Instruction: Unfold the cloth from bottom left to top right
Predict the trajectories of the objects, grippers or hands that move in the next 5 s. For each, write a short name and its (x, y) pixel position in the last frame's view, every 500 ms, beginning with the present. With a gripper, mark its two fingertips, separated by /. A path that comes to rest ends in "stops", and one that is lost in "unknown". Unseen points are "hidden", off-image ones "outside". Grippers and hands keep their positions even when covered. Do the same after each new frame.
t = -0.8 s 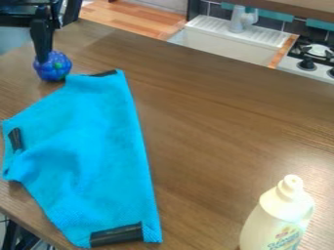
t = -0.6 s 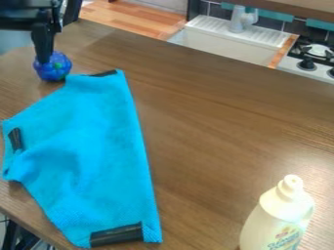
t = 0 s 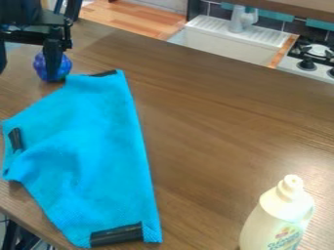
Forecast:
blue cloth with black tape: (88, 158) (88, 158) (88, 158) (87, 158) (83, 158) (82, 156) (86, 157) (94, 158) (106, 152) (128, 139) (151, 142)
black robot gripper: (0, 74)/(52, 81) (0, 121)/(37, 124) (0, 130)/(33, 133) (0, 139)/(29, 141) (0, 146)/(10, 146) (12, 111)/(20, 111) (46, 100)/(54, 99) (94, 90)/(101, 90) (149, 79)/(155, 80) (203, 77)/(209, 78) (239, 74)/(245, 75)

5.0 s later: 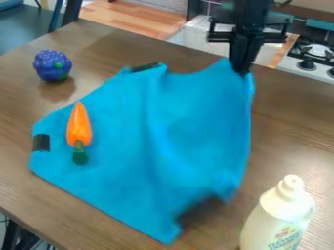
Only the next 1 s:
blue cloth with black tape: (151, 142) (161, 147) (161, 148)
black robot gripper: (239, 74)/(245, 75) (253, 78)/(263, 79) (244, 89)/(276, 90)

